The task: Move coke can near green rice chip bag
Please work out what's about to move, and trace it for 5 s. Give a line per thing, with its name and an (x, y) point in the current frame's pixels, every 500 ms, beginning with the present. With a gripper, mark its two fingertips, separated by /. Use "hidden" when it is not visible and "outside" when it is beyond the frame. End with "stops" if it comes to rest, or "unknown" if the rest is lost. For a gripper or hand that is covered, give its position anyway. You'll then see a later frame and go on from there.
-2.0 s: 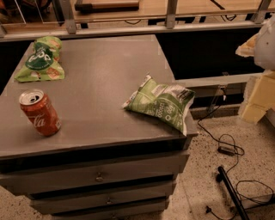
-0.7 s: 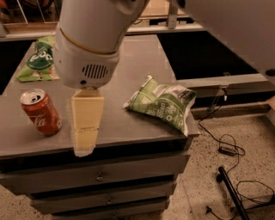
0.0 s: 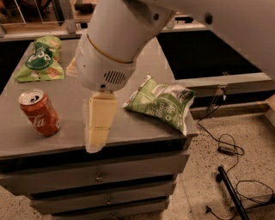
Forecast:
red coke can: (40, 113) (40, 113) (40, 113) (40, 113) (40, 113) (34, 110) (28, 114) (45, 105) (61, 91) (79, 74) (89, 57)
robot gripper with yellow fingers: (93, 150)/(67, 72) (86, 127)/(71, 60) (74, 122)/(64, 60) (63, 122)/(55, 65) (53, 126)/(46, 71) (29, 119)/(23, 86) (15, 120)/(10, 95) (32, 109)/(29, 84) (47, 94)/(46, 69) (67, 76)/(67, 53) (78, 57)/(81, 35)

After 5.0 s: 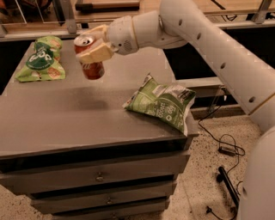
red coke can: (89, 57) (92, 47) (92, 44) (90, 45) (84, 47) (79, 48) (76, 49) stops
green and white jalapeno chip bag: (162, 103) (162, 103) (162, 103) (162, 103) (161, 102) (158, 101) (154, 98) stops
robot gripper with yellow fingers: (78, 57)/(81, 35) (82, 47)/(86, 28) (82, 43)/(87, 26) (80, 43)/(85, 27) (74, 44)/(80, 29) (69, 45)/(75, 30) (66, 45)/(72, 31) (64, 47)/(73, 29) (63, 55)/(80, 26) (67, 49)/(85, 18) (76, 40)/(95, 7)

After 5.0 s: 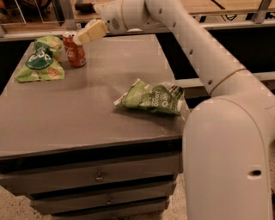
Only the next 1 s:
robot gripper with yellow fingers: (76, 40)/(95, 7) (98, 30)/(116, 0) (128, 21)/(145, 0)

